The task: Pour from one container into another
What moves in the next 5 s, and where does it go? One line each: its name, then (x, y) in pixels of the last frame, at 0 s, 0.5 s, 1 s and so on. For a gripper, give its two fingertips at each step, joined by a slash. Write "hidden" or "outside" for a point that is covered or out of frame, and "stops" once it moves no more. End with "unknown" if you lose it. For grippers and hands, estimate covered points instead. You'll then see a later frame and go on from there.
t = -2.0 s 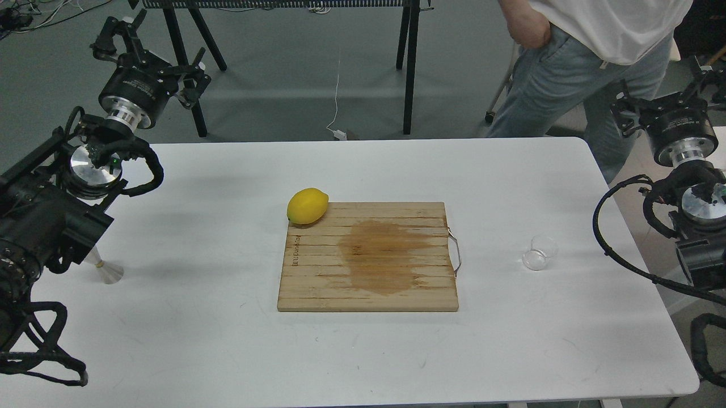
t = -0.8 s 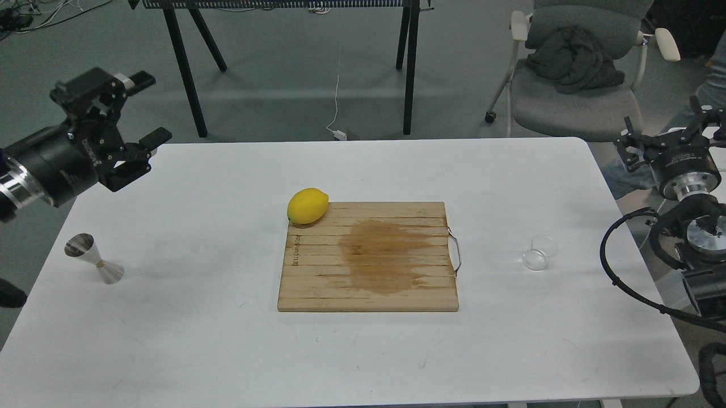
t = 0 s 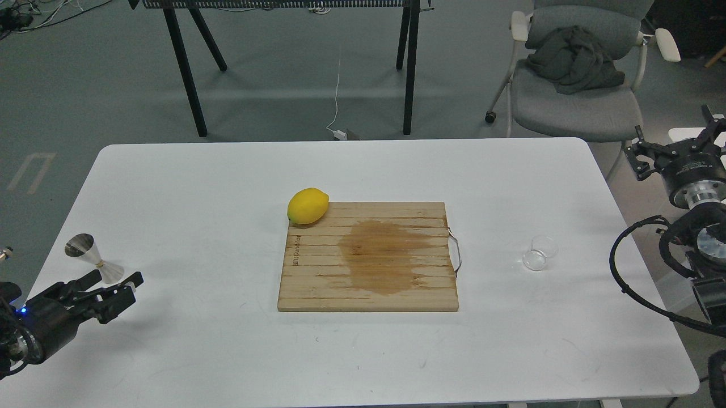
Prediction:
steel jigger: (94, 258) (94, 258) (94, 258) (95, 252) (98, 236) (123, 190) (266, 177) (378, 200) (375, 219) (367, 230) (373, 232)
robot's left gripper: (145, 273)/(107, 270) (123, 266)/(84, 268) (123, 256)/(91, 257) (108, 255)/(92, 255) (108, 258)/(104, 258) (114, 177)/(110, 176) (262, 156)/(259, 153) (393, 214)/(391, 211) (381, 228)/(378, 224) (374, 235)/(370, 231) (382, 239)/(376, 232)
robot's right gripper: (704, 107)/(642, 124) (703, 107)/(641, 125) (700, 108)/(639, 125) (703, 108)/(641, 126) (702, 107)/(641, 125) (708, 111)/(646, 129) outside/(663, 139) outside/(689, 135) outside/(698, 139) stops

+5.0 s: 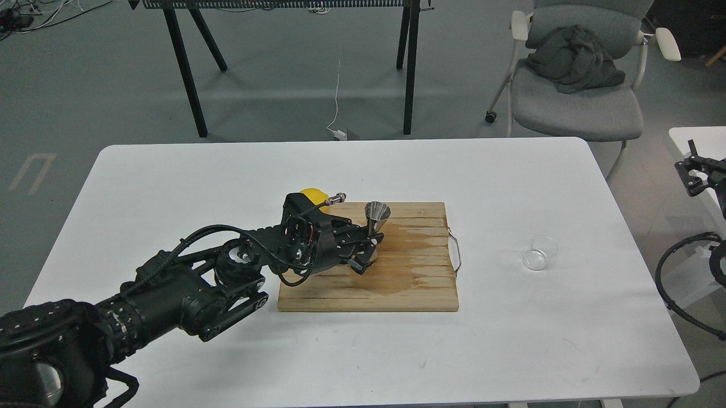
robot's left gripper: (382, 239)/(376, 232) (389, 244)/(378, 232) (393, 249)/(376, 230) (371, 260)/(351, 236) (334, 190)/(304, 165) outside/(246, 41) outside/(179, 25) (118, 25)/(173, 60) stops
robot's right gripper: outside/(696, 139) outside/(696, 139) outside/(696, 139) outside/(701, 140) outside/(725, 205) outside/(713, 226) (705, 243)/(644, 254) (625, 276)/(574, 288) (595, 272)/(547, 278) (589, 262)/(542, 269) (583, 252)/(536, 259)

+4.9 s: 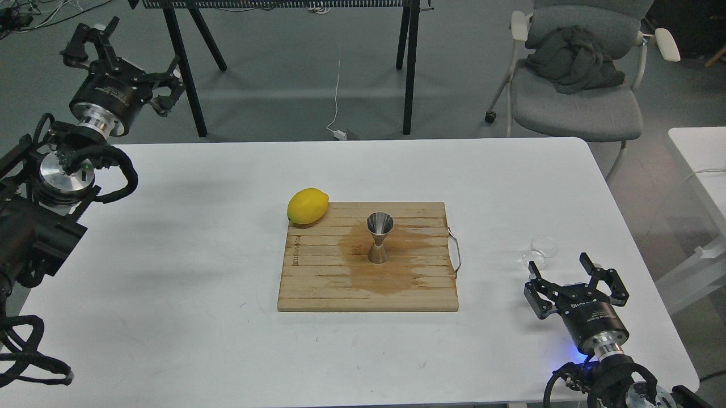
small clear glass cup: (539, 253) (539, 253) (539, 253) (539, 253) (539, 253) (540, 252) (532, 217) (493, 180) (435, 168) (417, 176) (398, 184)
robot's left gripper: (117, 23)/(173, 59) (118, 32)/(173, 66) (116, 31)/(171, 65) (115, 33)/(170, 67) (108, 34)/(164, 68) stops
robot's right gripper: (582, 253)/(535, 260) (592, 246)/(545, 249) (580, 254)/(535, 259) (568, 251)/(524, 256) (565, 245)/(527, 250) (545, 245)/(526, 247) (536, 218)/(519, 221) (494, 148)/(478, 157) (435, 154)/(421, 166) (419, 163)/(408, 178) (396, 170)/(387, 186)

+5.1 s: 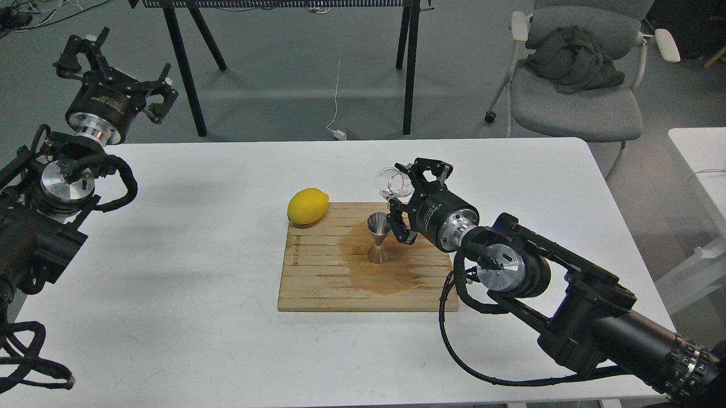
small clear glass cup: (395, 185) (389, 191) (386, 186) (388, 186) (389, 187) (396, 180) (388, 189) (382, 190) (379, 190) stops
robot's right gripper: (395, 168)/(386, 185) (389, 176)/(383, 193) (386, 167)/(381, 184) (388, 169)/(386, 186) (387, 165)/(388, 181) (394, 160)/(396, 175) (386, 169)/(388, 183) (380, 169)/(384, 183) (374, 172)/(380, 185) (368, 173)/(375, 185) (367, 180)/(375, 190)

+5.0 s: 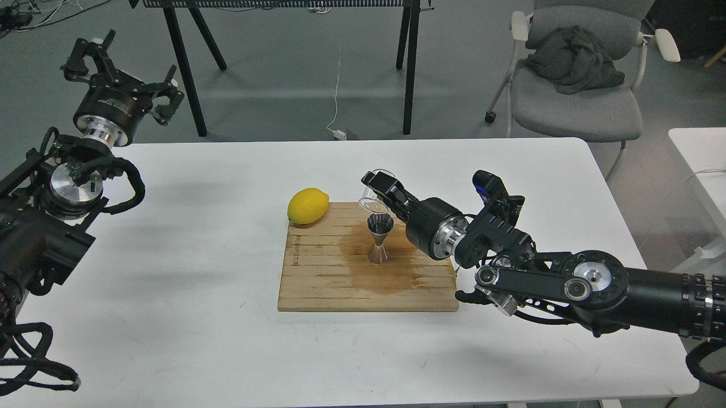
small clear glass cup: (377, 192) (375, 193) (396, 173) (444, 142) (511, 146) (544, 188) (548, 231) (546, 240) (542, 243) stops
robot's left gripper: (114, 36)/(170, 68) (113, 37)/(169, 69) (111, 29)/(168, 62) (108, 16)/(166, 51) stops
robot's right gripper: (367, 180)/(375, 190) (363, 183)/(373, 191) (383, 166)/(390, 176) (446, 117)/(446, 132) (514, 124)/(504, 139) (567, 191)/(552, 199) (548, 231)/(534, 235) (547, 230)/(532, 234) (545, 233)/(525, 239) (546, 235)/(518, 242) (554, 238)/(515, 248)

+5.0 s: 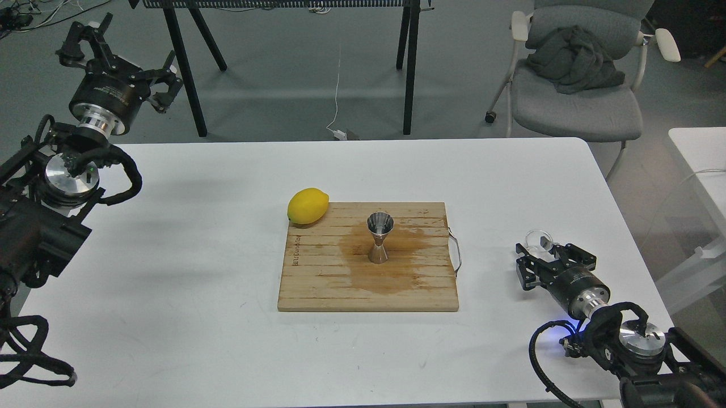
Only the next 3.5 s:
robot's right gripper: (554, 238)/(515, 248) (555, 237)/(515, 248) (550, 232)/(518, 241) (550, 231)/(518, 240) (556, 235)/(517, 245) (557, 230)/(517, 242) (591, 170)/(543, 191) (657, 26)/(594, 62)

